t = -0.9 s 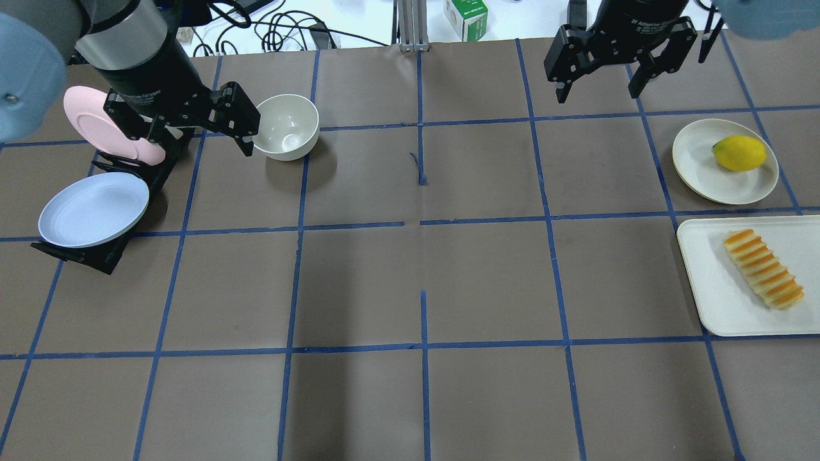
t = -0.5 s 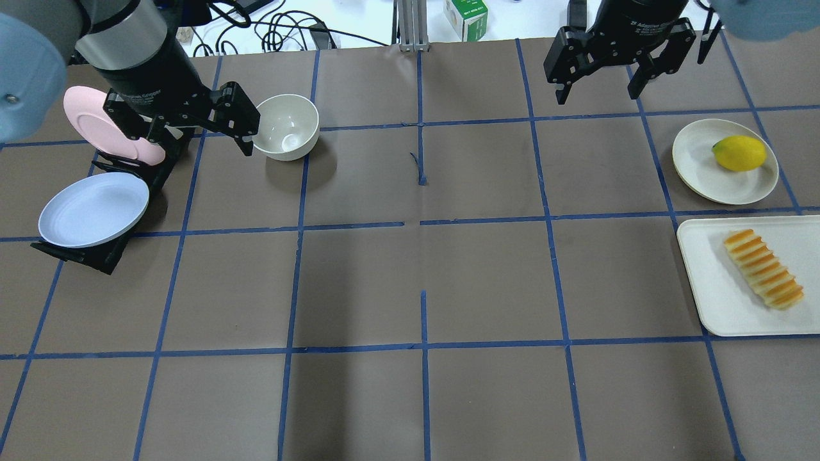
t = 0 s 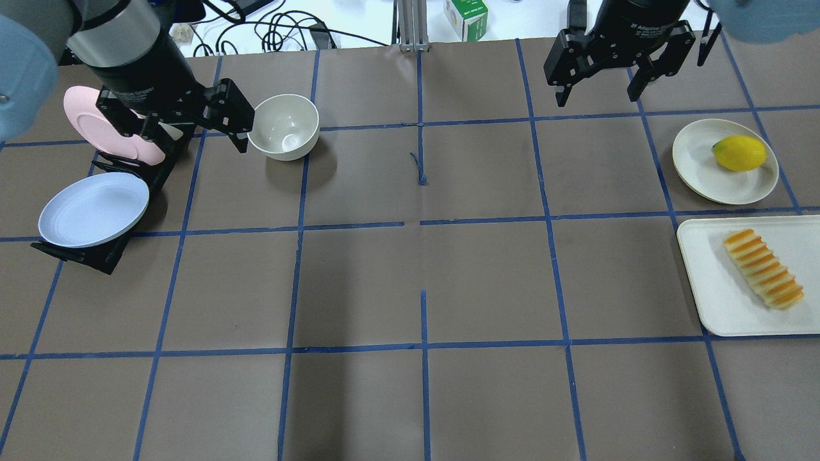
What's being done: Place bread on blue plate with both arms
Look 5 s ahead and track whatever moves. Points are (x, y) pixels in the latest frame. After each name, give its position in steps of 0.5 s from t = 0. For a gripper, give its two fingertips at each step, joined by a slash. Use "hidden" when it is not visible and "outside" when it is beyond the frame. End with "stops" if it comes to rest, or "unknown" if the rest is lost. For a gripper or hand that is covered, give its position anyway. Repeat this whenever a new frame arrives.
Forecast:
blue plate: (94, 210) (94, 210) (94, 210) (94, 210) (94, 210) (90, 213) (89, 227) (117, 224) (204, 208) (308, 210) (413, 211)
ridged yellow bread: (764, 268) (764, 268) (764, 268) (764, 268) (764, 268) (764, 268) (764, 268) (762, 268) (759, 263) (747, 234) (734, 205)
robot's left gripper: (144, 143)/(210, 136) (29, 165)/(87, 138) (4, 200)/(51, 175) (23, 222)/(61, 200) (47, 229)/(58, 222) (46, 233)/(46, 233) (40, 241)/(40, 241) (63, 237)/(63, 237) (171, 206)/(171, 206) (289, 191)/(289, 191) (365, 220)/(365, 220)
robot's right gripper: (560, 103)/(626, 99) (598, 106)/(664, 106) (695, 159)/(756, 159) (751, 219)/(802, 205) (756, 274)/(794, 248) (755, 275)/(789, 249) (750, 279)/(782, 254) (742, 280)/(773, 257) (747, 265)/(765, 255) (752, 240)/(760, 236) (726, 201)/(734, 199)

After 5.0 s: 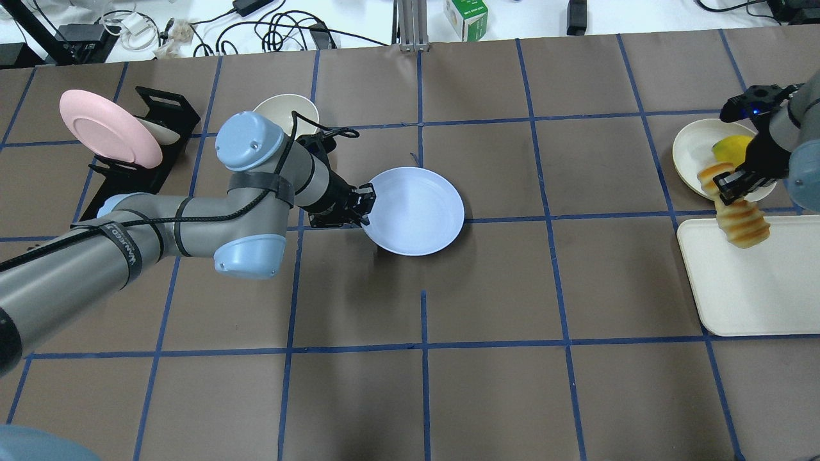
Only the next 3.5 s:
ridged yellow bread: (734, 205) (669, 191) (622, 192) (488, 213) (438, 218) (422, 219) stops
robot's left gripper: (365, 220)/(365, 220) (368, 215)/(376, 211) (332, 195)/(376, 177) (256, 182)/(317, 175) (183, 170)/(248, 169) (173, 176)/(241, 171) stops
robot's right gripper: (726, 201)/(734, 199) (663, 184)/(669, 183) (582, 179)/(588, 178) (483, 193)/(489, 194) (428, 200)/(433, 201) (410, 211)/(429, 214) (409, 181)/(455, 185) (507, 131)/(562, 126)

